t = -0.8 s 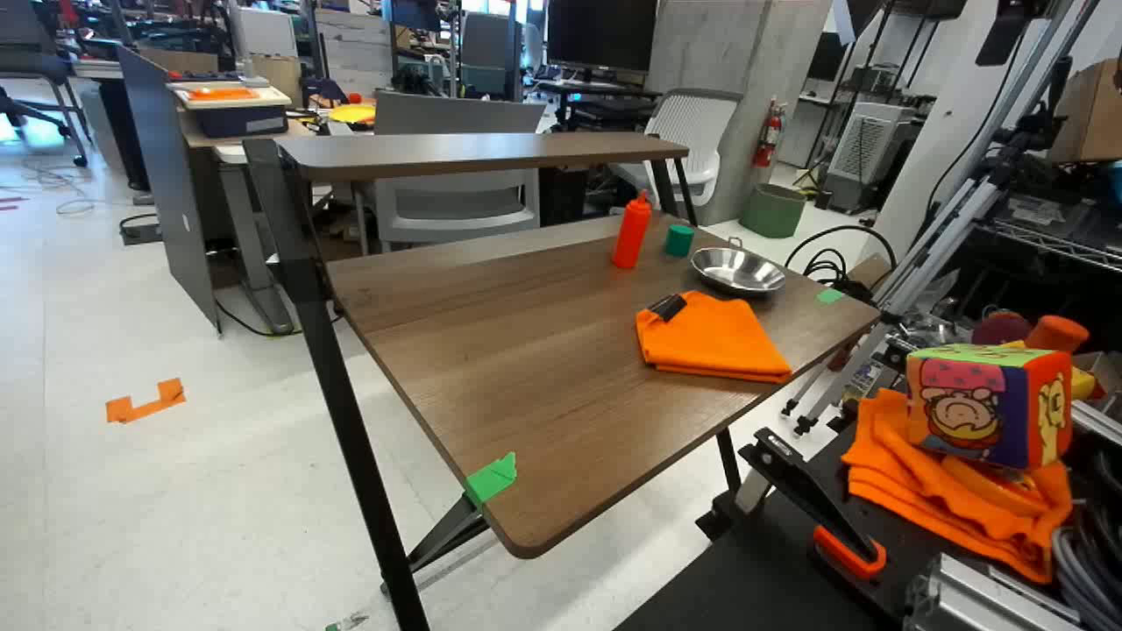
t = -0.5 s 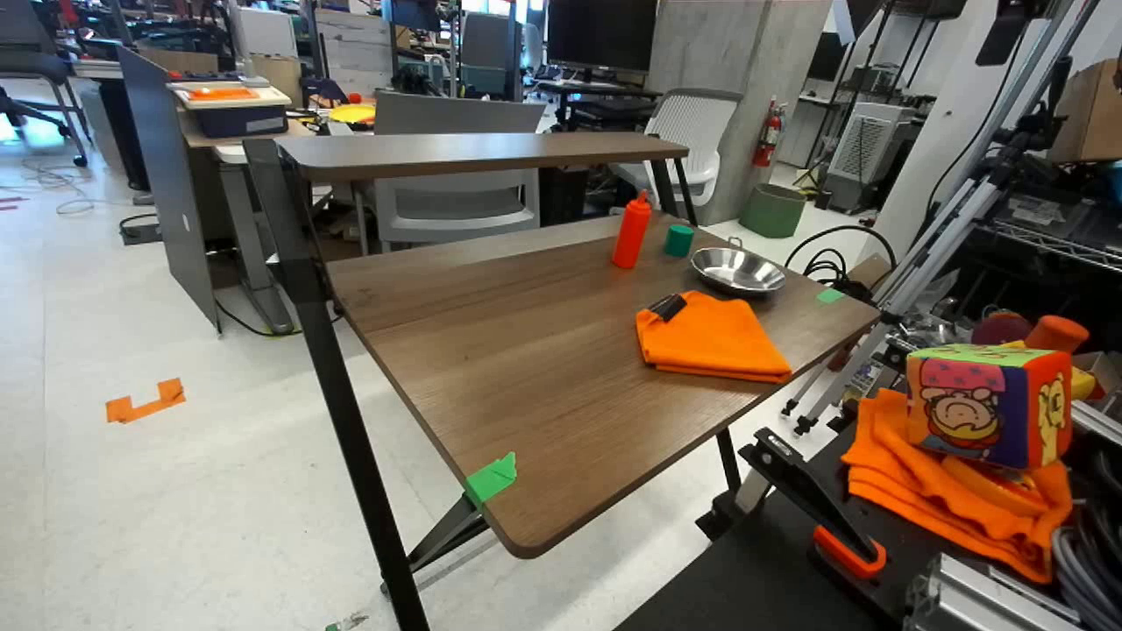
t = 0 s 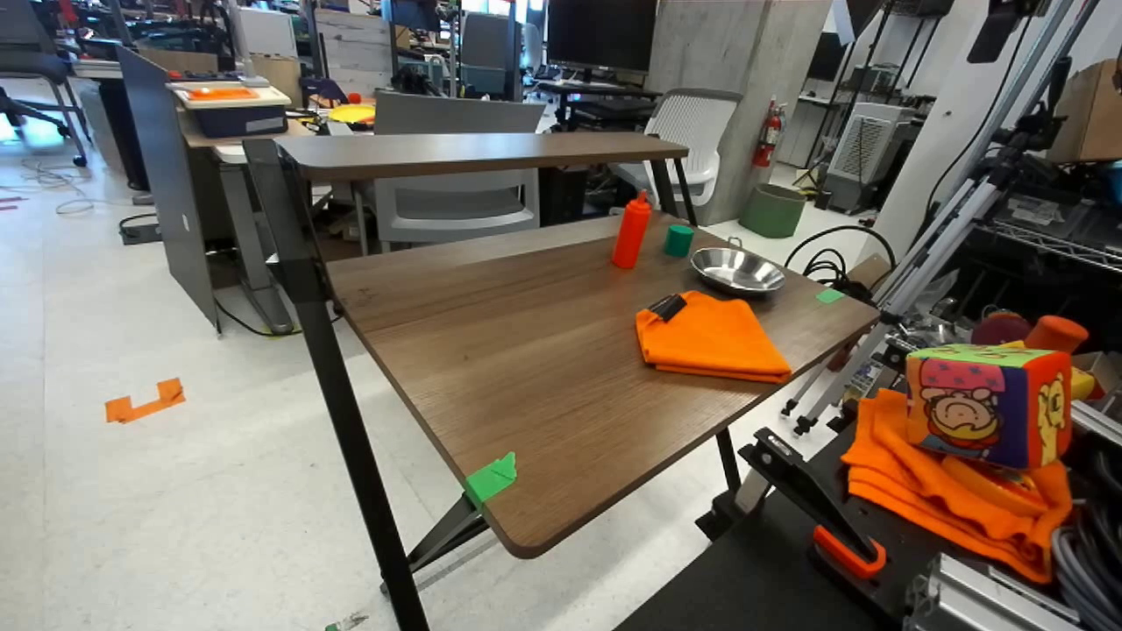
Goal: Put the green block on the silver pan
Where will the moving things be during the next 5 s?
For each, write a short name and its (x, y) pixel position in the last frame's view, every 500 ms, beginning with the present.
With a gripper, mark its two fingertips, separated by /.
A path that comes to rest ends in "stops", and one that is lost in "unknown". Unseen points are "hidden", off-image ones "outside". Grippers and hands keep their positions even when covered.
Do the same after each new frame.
green block: (678, 240) (678, 240) (678, 240) (678, 240) (678, 240) (678, 240) (678, 240) (684, 214) (693, 192) (724, 198) (736, 214)
gripper: (983, 61)/(937, 21) (837, 47)/(787, 6) (734, 103)/(686, 75) (713, 167)/(666, 154) (710, 205)/(666, 201) (712, 231)/(669, 233) (702, 242)/(672, 245) (691, 236)/(671, 238) (711, 190)/(690, 190) (760, 195)/(739, 195) (751, 223)/(726, 223)

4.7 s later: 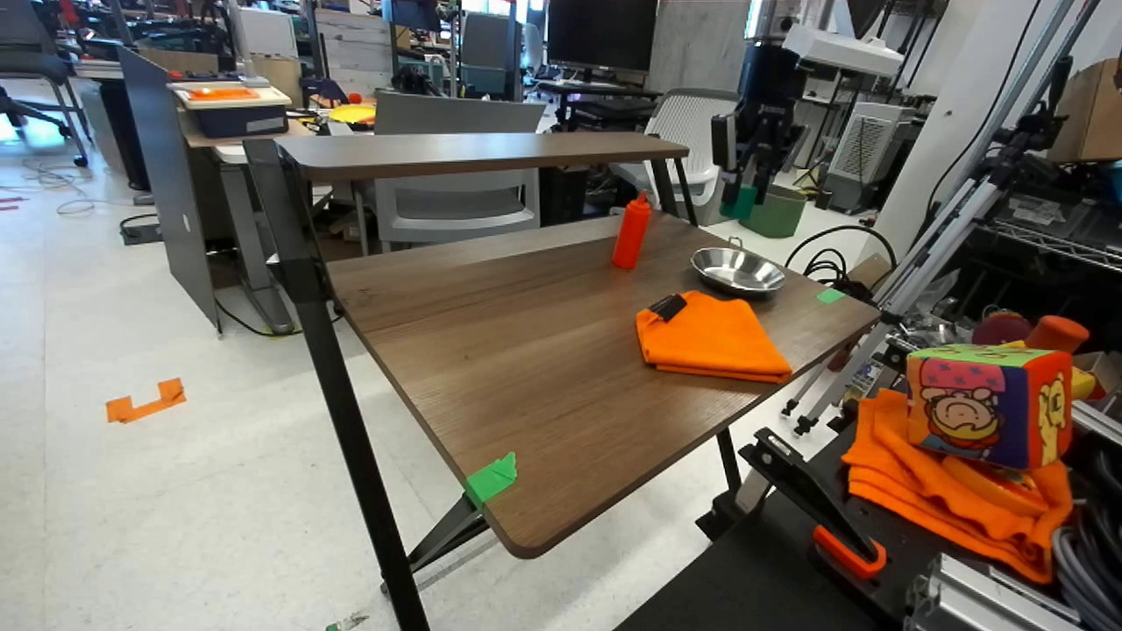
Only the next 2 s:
green block: (738, 202) (734, 225) (730, 248) (728, 263) (728, 263)
gripper: (755, 204)/(731, 204) (750, 239)/(723, 239) (746, 258)/(718, 258) (748, 265)/(715, 265) (775, 192)/(718, 189)

